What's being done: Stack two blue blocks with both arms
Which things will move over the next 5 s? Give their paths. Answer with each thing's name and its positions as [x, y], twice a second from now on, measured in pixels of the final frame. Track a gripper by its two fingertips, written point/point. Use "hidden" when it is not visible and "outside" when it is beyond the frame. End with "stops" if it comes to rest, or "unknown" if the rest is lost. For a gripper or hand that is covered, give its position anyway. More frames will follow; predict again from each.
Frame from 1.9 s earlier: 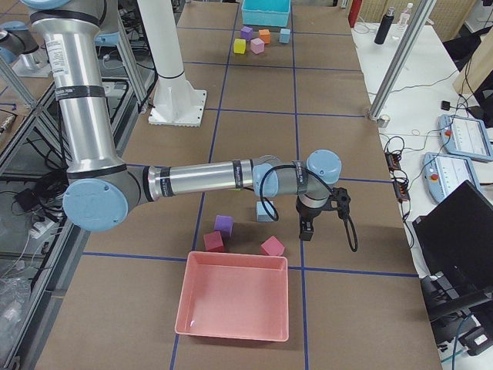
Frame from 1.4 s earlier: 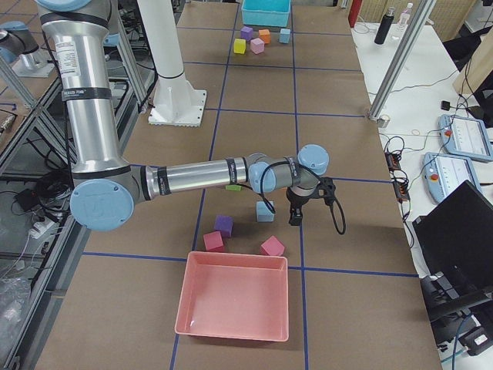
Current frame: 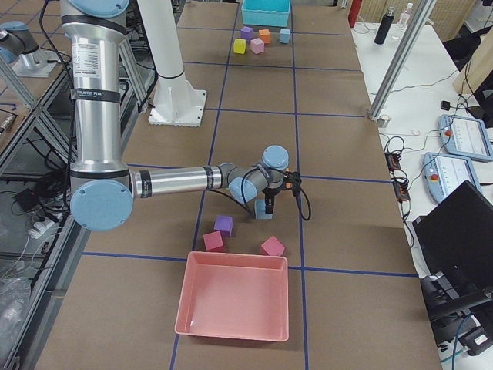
light blue block: [263, 209] [263, 207] [263, 207] [262, 206] [262, 206] [261, 206] [261, 207] [260, 208] [262, 201] [264, 193] [265, 177]
robot's right gripper: [268, 188]/[268, 208] [268, 180]/[267, 200] [263, 195]/[267, 215] [267, 194]/[271, 214] [266, 197]/[270, 217] [264, 197]/[268, 216] [262, 196]/[266, 214] [262, 194]/[266, 212] [263, 196]/[266, 210] [264, 195]/[266, 206] [276, 164]/[277, 175]

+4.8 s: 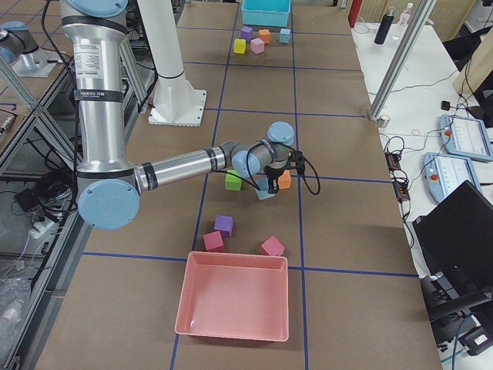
light blue block: [265, 189] [264, 161] [263, 132] [262, 104] [262, 101] [262, 104] [262, 105] stops
robot's left gripper: outside outside outside [290, 1]/[288, 8] [295, 15]/[293, 22] [293, 23]/[292, 31] [293, 24]/[291, 32] [292, 26]/[290, 34] [290, 27]/[288, 35] [288, 31]/[286, 38] [287, 34]/[285, 40]
robot's right gripper: [268, 182]/[270, 193] [282, 134]/[283, 143] [272, 104]/[270, 112] [267, 100]/[265, 107] [267, 97]/[265, 103] [266, 100]/[265, 107] [267, 101]/[265, 108] [269, 95]/[266, 107] [274, 88]/[270, 101] [279, 86]/[275, 99] [285, 90]/[282, 104]

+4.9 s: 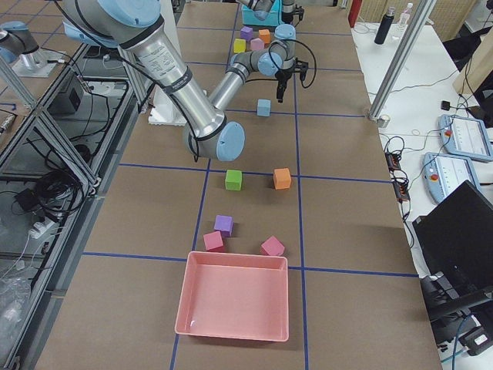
light blue block: hidden [284, 35] [284, 41] [283, 47] [278, 61] [272, 77] [266, 94] [265, 96] stops
robot's left gripper: [287, 33]/[285, 40] [287, 36]/[286, 41] [290, 32]/[290, 37] [287, 42]/[288, 46] [276, 62]/[278, 68] [267, 81]/[270, 87] [266, 93]/[269, 100] [266, 97]/[268, 104] [267, 87]/[270, 96] [289, 38]/[290, 47] [299, 5]/[297, 13]
robot's right gripper: [284, 89]/[281, 103] [289, 102]/[287, 116] [297, 125]/[298, 139] [304, 153]/[308, 169] [309, 175]/[314, 193] [308, 182]/[313, 201] [308, 181]/[312, 201] [308, 180]/[313, 200] [308, 180]/[313, 200] [308, 179]/[312, 199] [310, 176]/[314, 196]

